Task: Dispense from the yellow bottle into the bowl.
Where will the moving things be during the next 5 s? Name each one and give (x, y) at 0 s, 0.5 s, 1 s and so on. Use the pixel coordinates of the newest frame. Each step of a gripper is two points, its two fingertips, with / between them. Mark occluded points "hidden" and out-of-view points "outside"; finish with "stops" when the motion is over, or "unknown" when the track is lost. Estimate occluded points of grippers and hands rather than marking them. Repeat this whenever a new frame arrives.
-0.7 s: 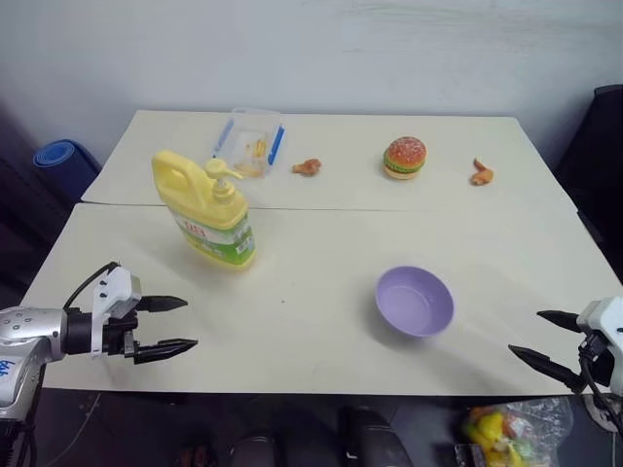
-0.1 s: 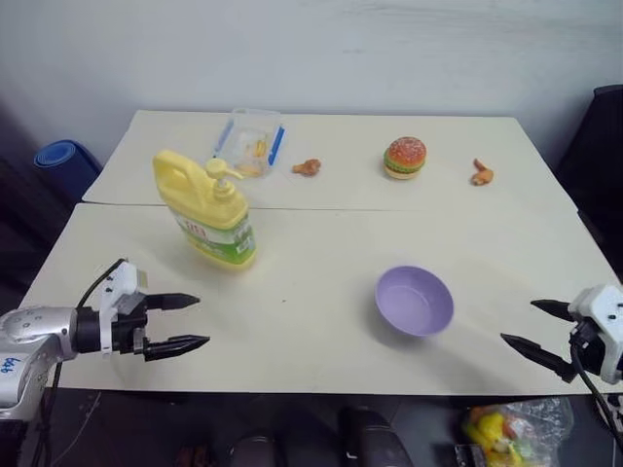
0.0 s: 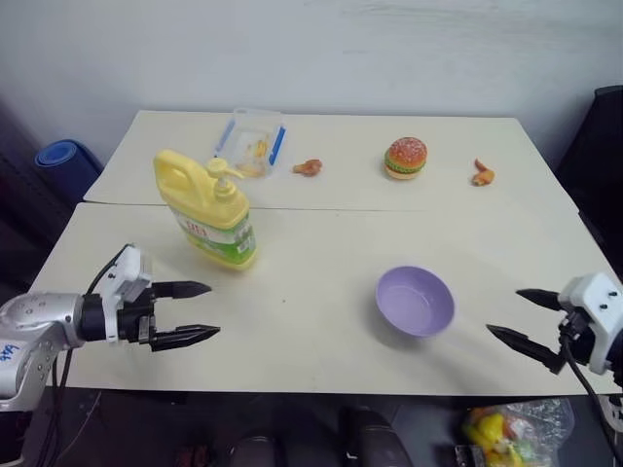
purple bowl: (415, 302) (413, 300) (411, 298) (415, 295) (382, 236) (315, 198) (274, 195) (254, 188) (239, 183) stops
left gripper: (212, 289)/(221, 329) (252, 283)/(245, 331) (292, 276)/(268, 332) (299, 275)/(275, 331) (258, 204)/(243, 264) (197, 138)/(197, 178) (175, 130)/(179, 150) (175, 138)/(177, 149) (175, 147)/(175, 151) (181, 157)/(181, 160) (192, 158)/(192, 161)
right gripper: (515, 292)/(486, 325) (458, 298)/(434, 327) (402, 304)/(382, 330) (399, 309)/(385, 319) (375, 258)/(358, 268) (315, 220)/(303, 237) (279, 213)/(270, 234) (262, 208)/(254, 230) (249, 204)/(242, 226) (252, 203)/(245, 226) (253, 204)/(247, 226)

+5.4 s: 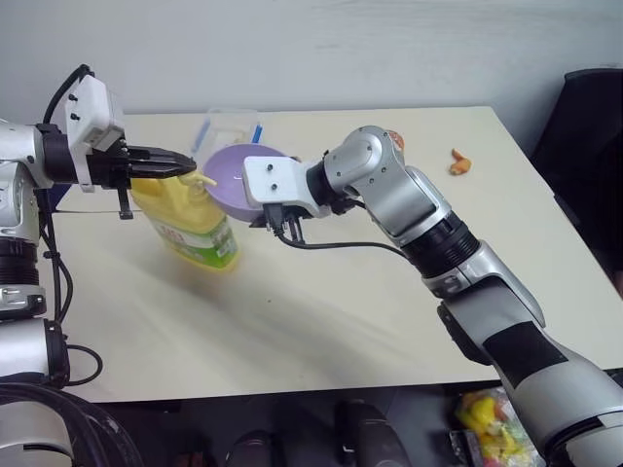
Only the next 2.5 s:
purple bowl: (245, 184) (248, 188) (249, 192) (268, 204) (313, 227) (358, 250)
left gripper: (197, 163)/(197, 166) (200, 167)/(200, 169) (201, 169)/(200, 172) (195, 181)/(194, 194) (176, 205)/(174, 240) (157, 228)/(155, 286)
right gripper: (255, 204)/(248, 226) (258, 208)/(251, 229) (259, 212)/(252, 233) (276, 224)/(268, 243) (317, 246)/(308, 263) (357, 269)/(348, 283)

